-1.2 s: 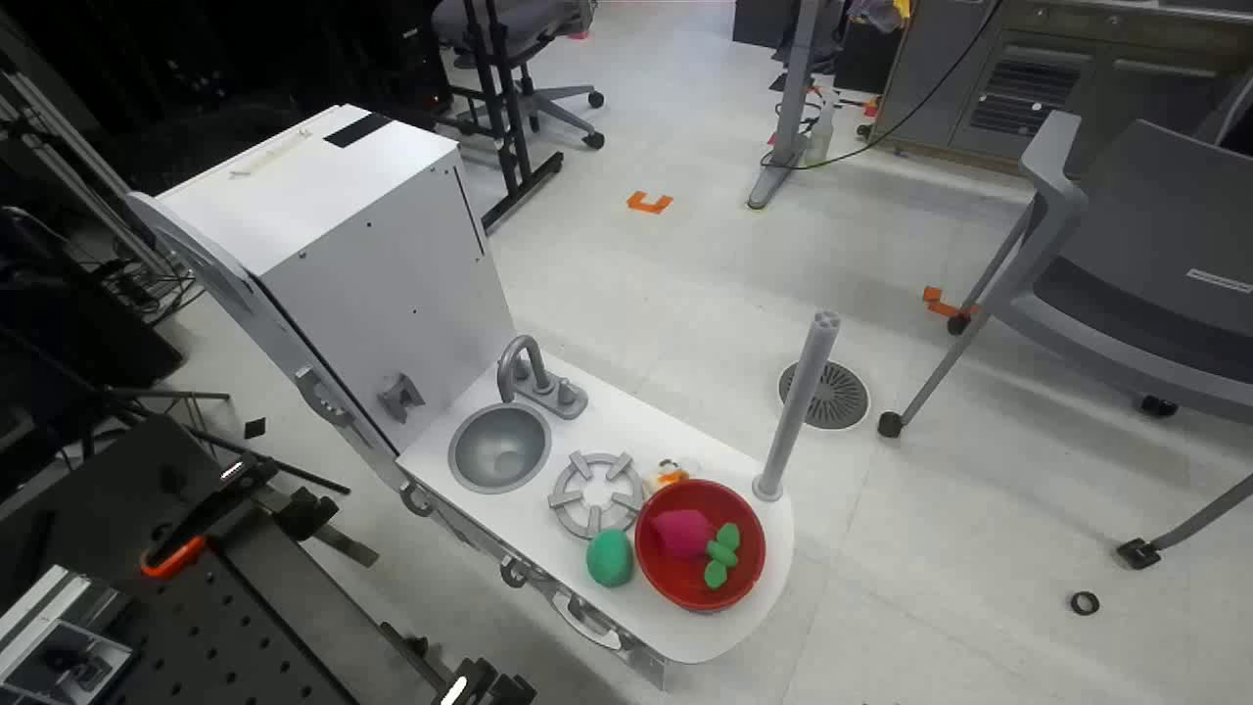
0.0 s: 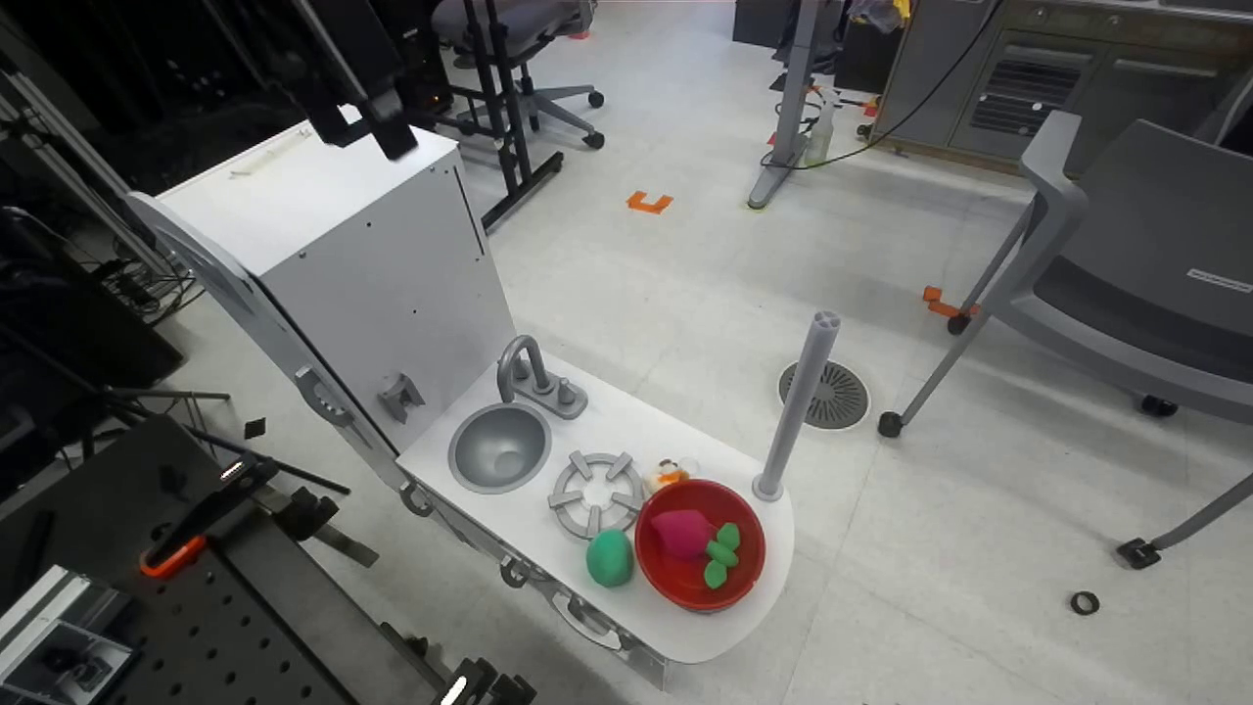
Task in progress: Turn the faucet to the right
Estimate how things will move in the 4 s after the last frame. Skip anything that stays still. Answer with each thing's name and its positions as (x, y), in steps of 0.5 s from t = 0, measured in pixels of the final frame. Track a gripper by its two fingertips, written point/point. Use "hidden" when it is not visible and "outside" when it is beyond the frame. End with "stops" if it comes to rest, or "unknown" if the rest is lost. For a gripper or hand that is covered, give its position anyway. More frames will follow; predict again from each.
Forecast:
gray curved toy faucet: (523, 366) (523, 366) (523, 366) (523, 366) (528, 366) (540, 366) (552, 365) stops
gripper: (409, 153)/(349, 141) (486, 317)/(444, 292) (522, 376)/(485, 350) (501, 413)/(466, 386) (526, 418)/(489, 396) (559, 418)/(521, 401) (601, 414)/(563, 396) (626, 411)/(589, 389) (584, 389)/(546, 364)

